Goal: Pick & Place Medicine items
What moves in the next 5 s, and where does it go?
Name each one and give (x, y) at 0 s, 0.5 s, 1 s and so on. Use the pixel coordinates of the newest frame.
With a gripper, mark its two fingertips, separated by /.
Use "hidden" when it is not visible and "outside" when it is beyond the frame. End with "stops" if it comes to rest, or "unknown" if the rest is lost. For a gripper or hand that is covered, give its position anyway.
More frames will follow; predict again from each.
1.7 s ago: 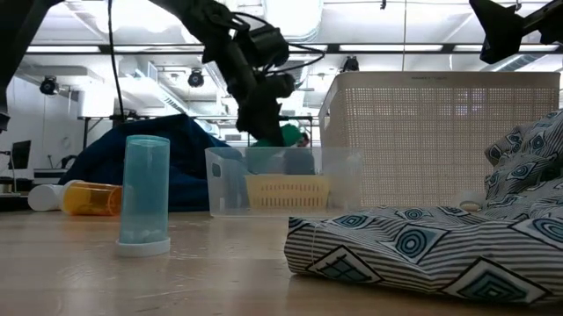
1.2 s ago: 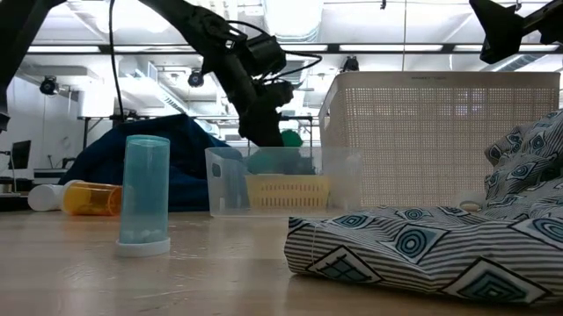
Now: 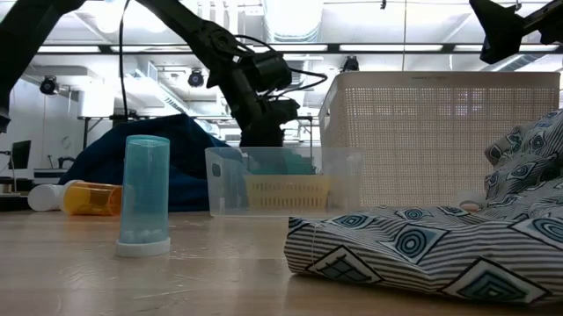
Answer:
green pill bottle: (281, 170) (283, 182) (285, 189) stops
robot's left gripper: (280, 175)/(285, 174) (279, 175)/(286, 173) (289, 143)/(298, 137) (279, 116)/(289, 105) (226, 118)/(242, 110) (206, 102)/(225, 96) (168, 97)/(191, 91) (93, 79)/(122, 70) outside outside outside

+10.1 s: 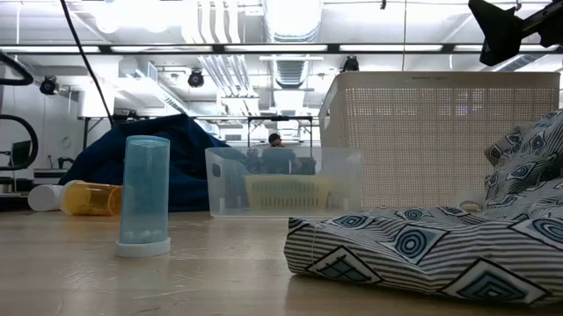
slim white bottle: hidden hidden (19, 106) (128, 90) (167, 58) (190, 68) (217, 79) (244, 96) (258, 104) (268, 115) (280, 140)
robot's left gripper: outside outside (47, 114)/(62, 99) (148, 79)/(155, 65) (175, 44)/(183, 32) (192, 53)/(203, 45) (218, 67)/(229, 62) (249, 80)/(257, 77) (264, 94)/(270, 90) (273, 102)/(278, 99) (289, 127)/(295, 126)

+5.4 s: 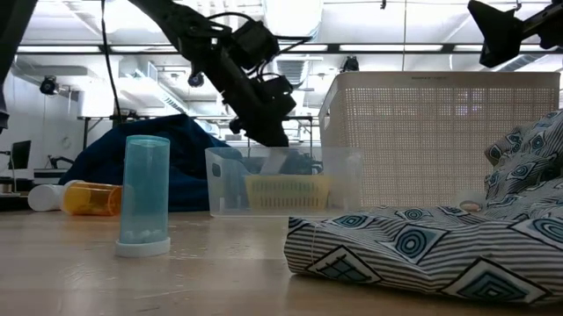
slim white bottle: (274, 161) (271, 167) (268, 173) (276, 175) stops
robot's left gripper: (283, 151)/(289, 152) (283, 158)/(289, 158) (283, 166)/(289, 166) (281, 166)/(292, 165) (281, 162)/(292, 160) (279, 145)/(291, 143) (267, 114)/(279, 114) (245, 102)/(256, 103) (200, 120)/(208, 123) (150, 133)/(146, 135) (118, 168)/(100, 173)

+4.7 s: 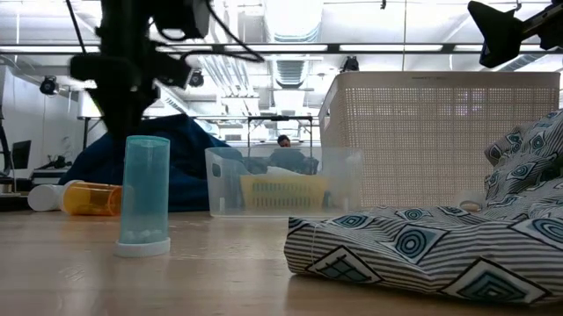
orange pill bottle: (91, 198) (91, 198) (91, 198) (91, 198) (84, 199) (83, 199) (90, 196) (120, 169) (177, 105) (228, 73) (262, 75)
robot's left gripper: (132, 145)/(122, 148) (121, 169)/(104, 175) (129, 171)/(108, 175) (117, 181)/(92, 183) (105, 202)/(78, 208) (107, 205)/(85, 210) (110, 204)/(90, 209) (140, 180)/(125, 182) (201, 107)/(194, 101) (246, 71)/(245, 65) (275, 76)/(277, 72)

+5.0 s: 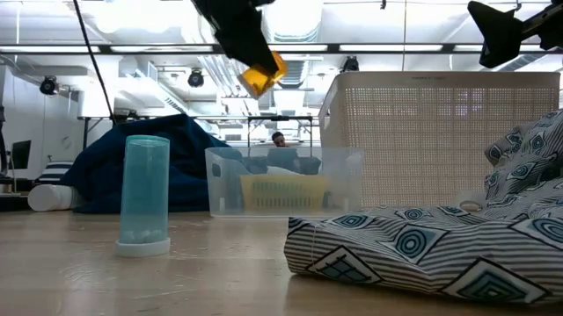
orange pill bottle: (262, 75) (270, 106) (259, 152) (259, 171) (258, 190) (258, 194) stops
robot's left gripper: (275, 76)/(277, 72) (281, 105)/(283, 104) (270, 150)/(271, 153) (268, 172)/(268, 177) (267, 180)/(266, 187) (266, 180)/(267, 187) (269, 168)/(270, 174) (265, 122)/(274, 118) (217, 120)/(232, 118) (172, 110)/(194, 112) (132, 121)/(160, 126)

